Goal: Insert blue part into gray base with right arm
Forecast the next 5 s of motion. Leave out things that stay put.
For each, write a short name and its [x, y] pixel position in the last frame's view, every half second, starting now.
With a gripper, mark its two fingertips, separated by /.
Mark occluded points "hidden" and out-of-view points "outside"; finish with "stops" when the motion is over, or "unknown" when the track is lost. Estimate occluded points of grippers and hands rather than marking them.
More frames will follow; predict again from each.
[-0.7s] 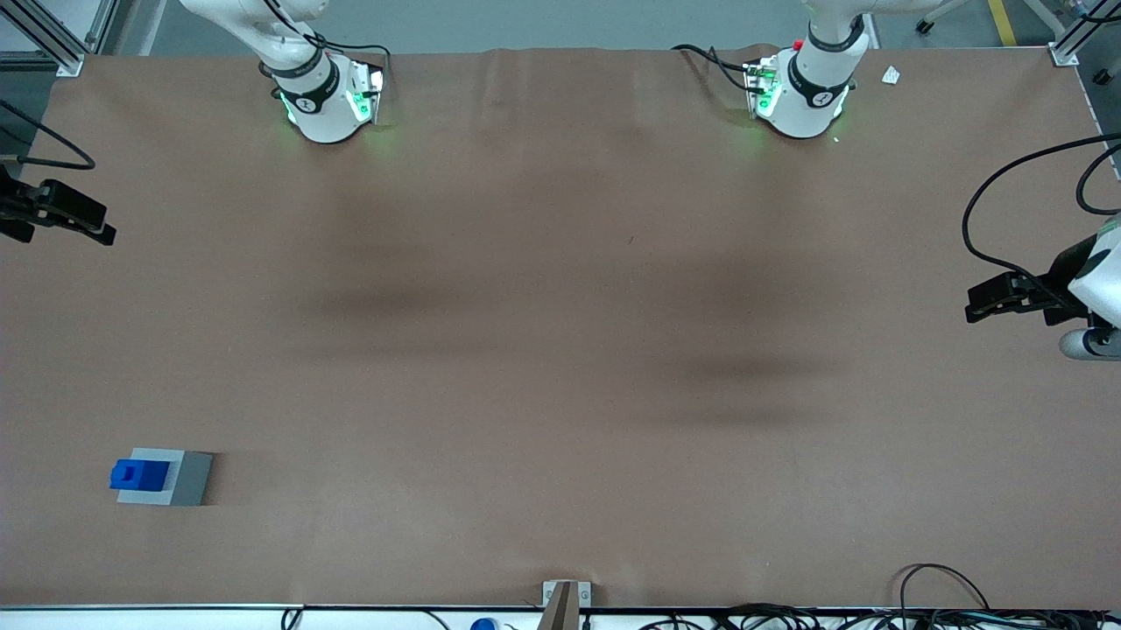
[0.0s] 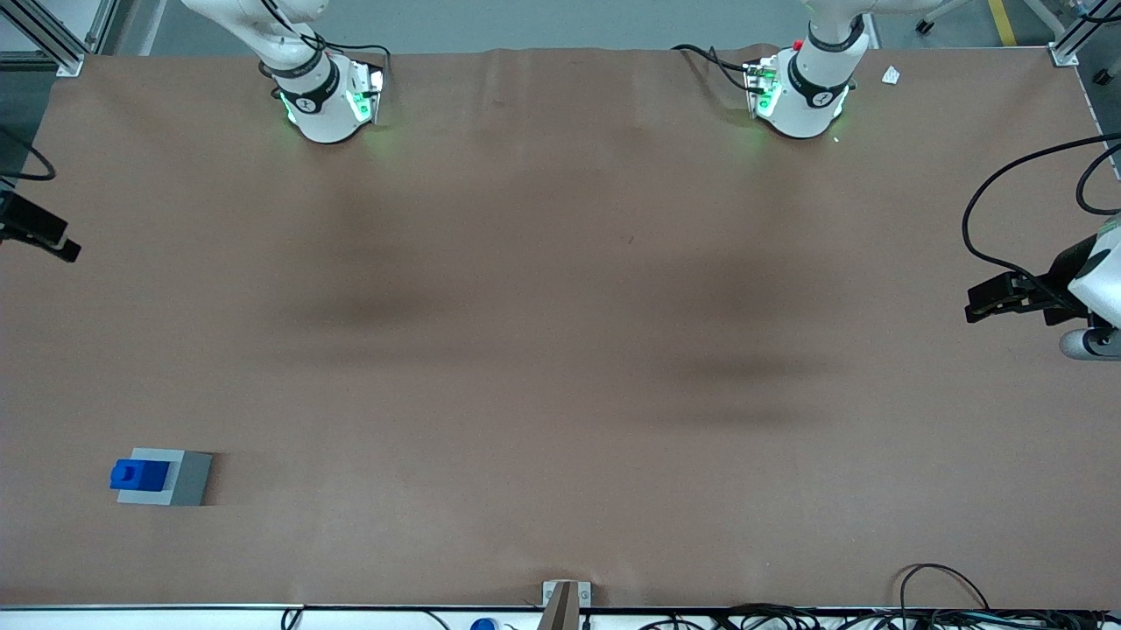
gripper: [7, 252]/[79, 257] [27, 288]/[93, 292] [61, 370]/[124, 375] [63, 441]/[124, 445] [84, 459]/[140, 461] [94, 468]/[150, 469] [98, 475]/[149, 476] [110, 476]/[149, 476] [118, 476]/[148, 477] [116, 476]/[146, 476] [96, 467]/[127, 467]

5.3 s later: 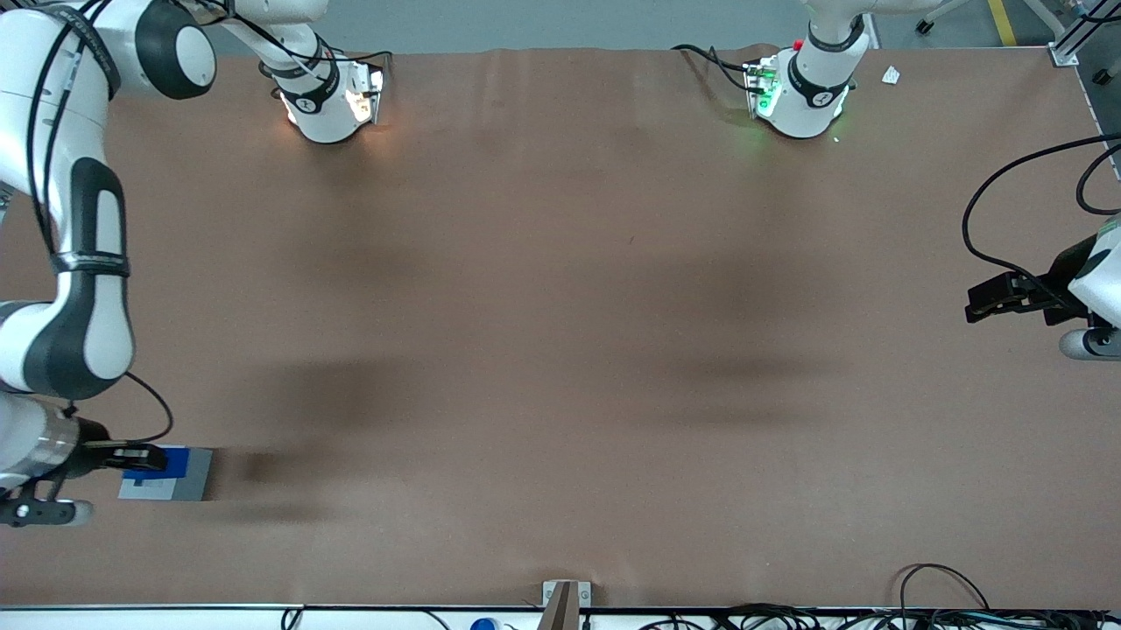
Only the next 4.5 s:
blue part: [156, 464] [239, 478] [273, 486] [277, 482] stops
gripper: [131, 464]/[162, 465] [218, 480]/[248, 480] [255, 484]/[282, 487] [259, 480]/[285, 484] [260, 480]/[289, 483] [240, 481]/[289, 489] [166, 446]/[225, 459] [36, 325]/[112, 336] [39, 277]/[113, 286] [44, 264]/[118, 273]

